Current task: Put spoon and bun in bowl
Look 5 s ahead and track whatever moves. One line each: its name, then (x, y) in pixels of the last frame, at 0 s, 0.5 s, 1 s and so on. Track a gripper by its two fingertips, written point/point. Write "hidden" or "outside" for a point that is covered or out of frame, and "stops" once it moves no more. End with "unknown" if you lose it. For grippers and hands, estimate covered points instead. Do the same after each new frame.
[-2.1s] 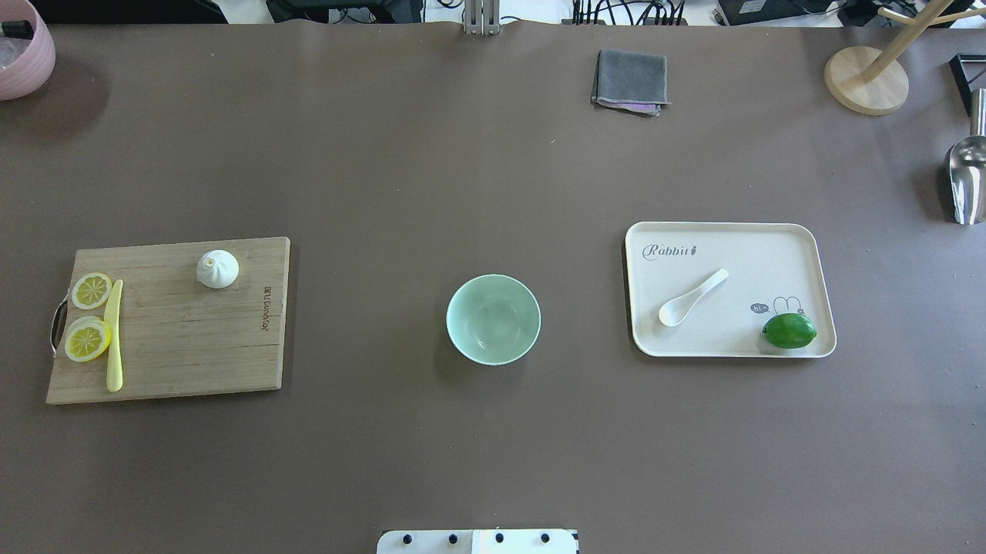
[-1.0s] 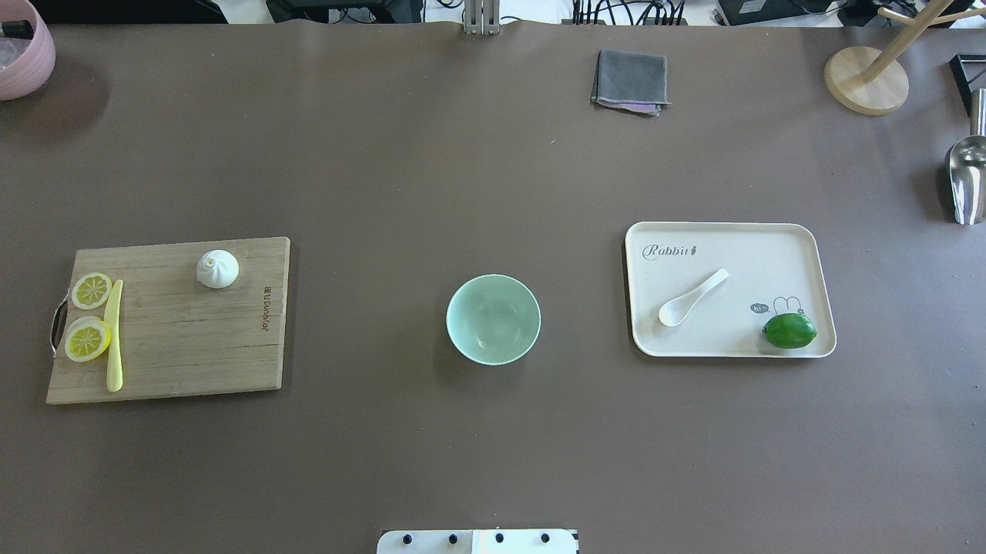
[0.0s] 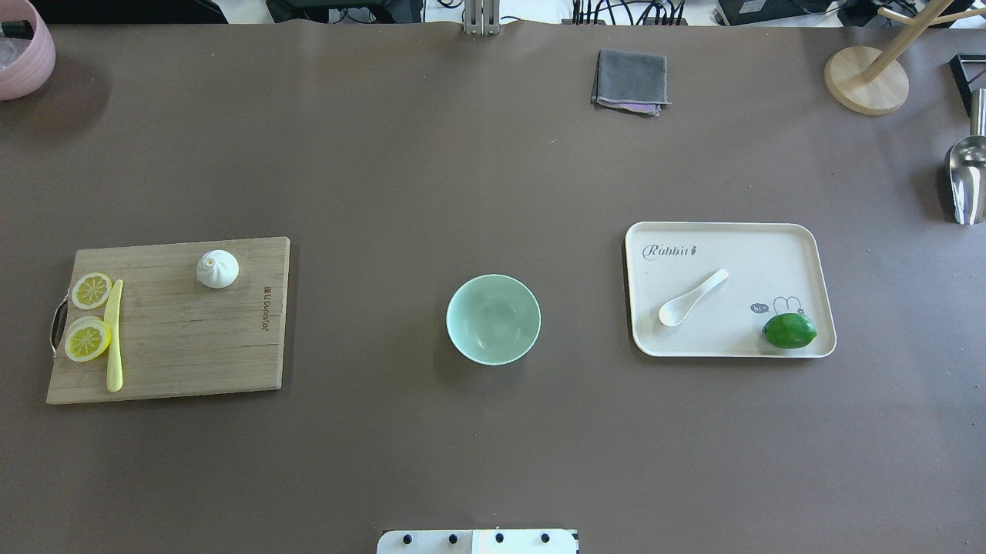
robot's left gripper: outside outside outside outside/(18, 151) (37, 155)/(85, 170) (73, 172)/(117, 189) (85, 171)/(128, 189) stops
robot's right gripper: outside outside outside (897, 209)/(954, 201) (783, 231)/(840, 236) (717, 254)/(775, 272) (698, 266)/(754, 287) (690, 271)/(741, 291) (687, 270)/(735, 291) (687, 278)/(732, 296) (693, 287)/(723, 300)

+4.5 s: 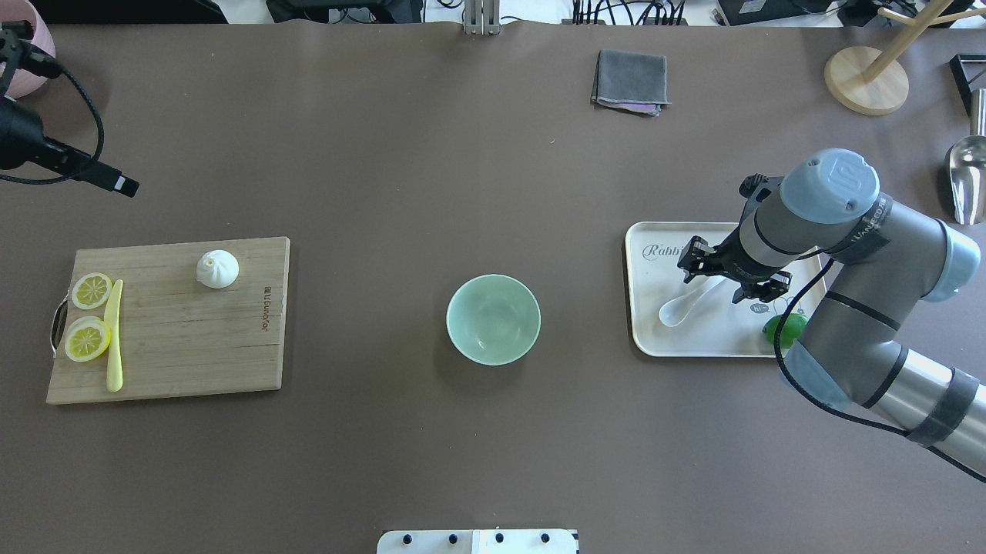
white ceramic spoon: (692, 299) (679, 298) (667, 297) (655, 296) (621, 296) (584, 298) (554, 302) (537, 306) (510, 309) (488, 303) (488, 311)
white steamed bun: (217, 269) (217, 269) (217, 269) (217, 269) (217, 269) (218, 269) (221, 270) (239, 258) (269, 232) (286, 222) (309, 218)
robot's left gripper: (92, 171)/(134, 190) (91, 171)/(134, 190) (94, 169)/(136, 188) (108, 168)/(152, 187) (166, 209)/(211, 229) (198, 251)/(243, 270) (204, 262)/(240, 276) (227, 261)/(240, 265) (270, 231)/(281, 233) (287, 223)/(295, 225) (309, 214)/(317, 214)
robot's right gripper: (687, 278)/(732, 297) (694, 288)/(722, 299) (704, 287)/(708, 289) (671, 266)/(676, 268) (613, 262)/(618, 264) (581, 262)/(587, 264) (561, 266)/(567, 267) (554, 270)/(560, 272) (518, 271)/(523, 272) (496, 268)/(500, 269) (482, 268)/(518, 276)

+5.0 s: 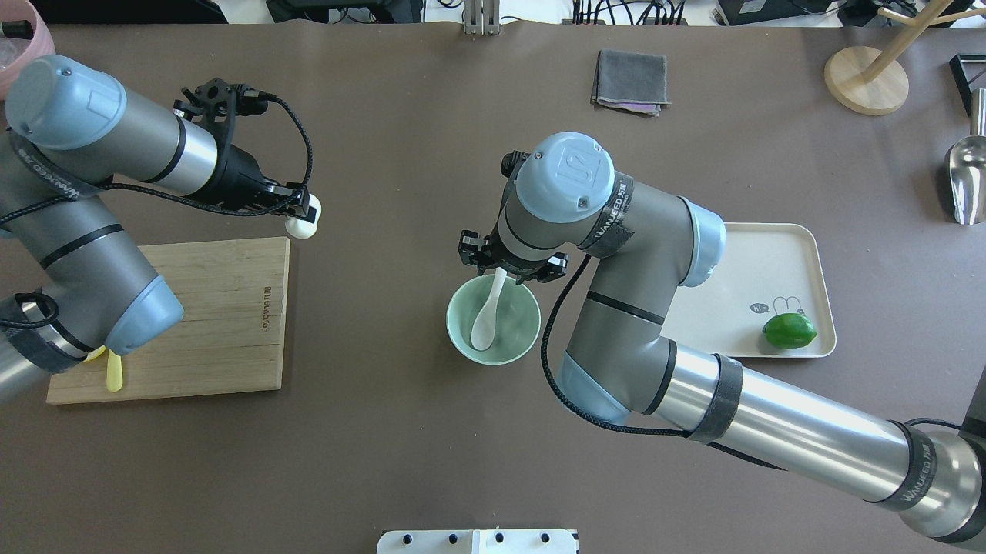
white steamed bun: (302, 215) (377, 245) (452, 274) (485, 304) (501, 317) (513, 331) (505, 343) stops
robot's left gripper: (305, 215)/(314, 216) (374, 218)/(383, 218) (458, 268)/(468, 268) (481, 301)/(490, 301) (465, 303)/(514, 302) (460, 302)/(517, 300) (398, 250)/(455, 252) (159, 153)/(218, 171) outside outside outside
robot's right gripper: (483, 269)/(516, 277) (534, 237)/(594, 250) (641, 221)/(699, 223) (698, 217)/(755, 212) (743, 208)/(801, 201) (763, 207)/(821, 196) (806, 206)/(864, 191) (922, 208)/(983, 194) outside outside outside

